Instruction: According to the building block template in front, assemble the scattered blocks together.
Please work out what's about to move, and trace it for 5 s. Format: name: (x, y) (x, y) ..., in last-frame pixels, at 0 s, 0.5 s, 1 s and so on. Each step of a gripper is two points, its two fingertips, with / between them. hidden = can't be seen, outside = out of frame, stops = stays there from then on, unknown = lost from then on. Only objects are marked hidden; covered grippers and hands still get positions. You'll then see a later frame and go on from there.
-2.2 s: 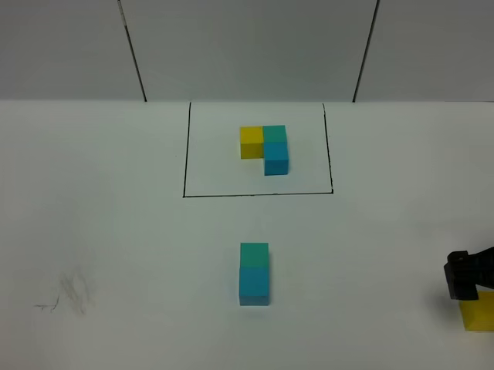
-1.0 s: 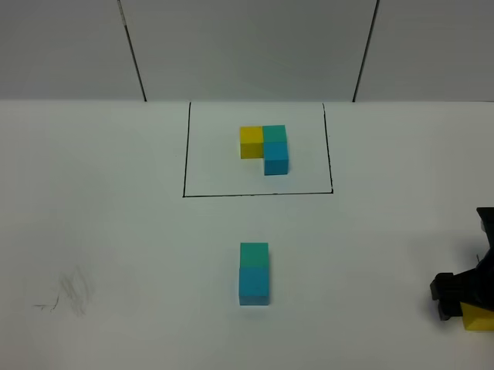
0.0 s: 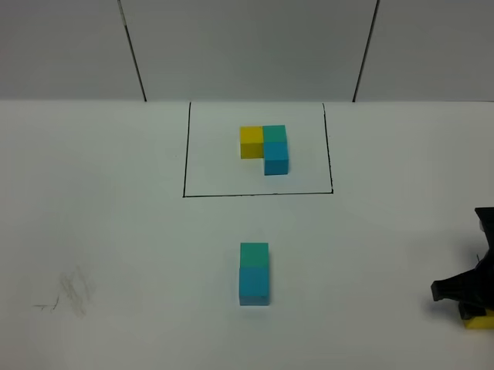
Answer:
yellow cube: (481, 308) (472, 271) (400, 239) (325, 228) (264, 219) (235, 225) (218, 234) (216, 244) (216, 251) (221, 256) (224, 259)
black gripper: (465, 316)/(492, 305) (462, 283)/(487, 266) (395, 253)/(408, 231) (323, 244)/(328, 220) (265, 236)/(266, 211) (236, 241)/(236, 216) (219, 251)/(219, 225) (217, 260)/(218, 234) (217, 267)/(218, 242) (221, 273)/(221, 247) (224, 275)/(224, 249)

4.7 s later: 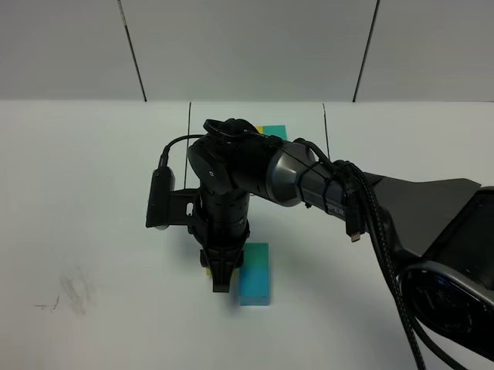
yellow cube: (221, 257) (225, 260) (229, 262) stops
black gripper: (221, 273)/(222, 247) (225, 276)/(225, 250) (229, 277)/(229, 252) (231, 277)/(230, 251) (230, 277)/(230, 251) (230, 276)/(230, 251) (232, 257)/(237, 232) (234, 238)/(244, 214) (265, 198)/(278, 176) (407, 123)/(420, 102) outside

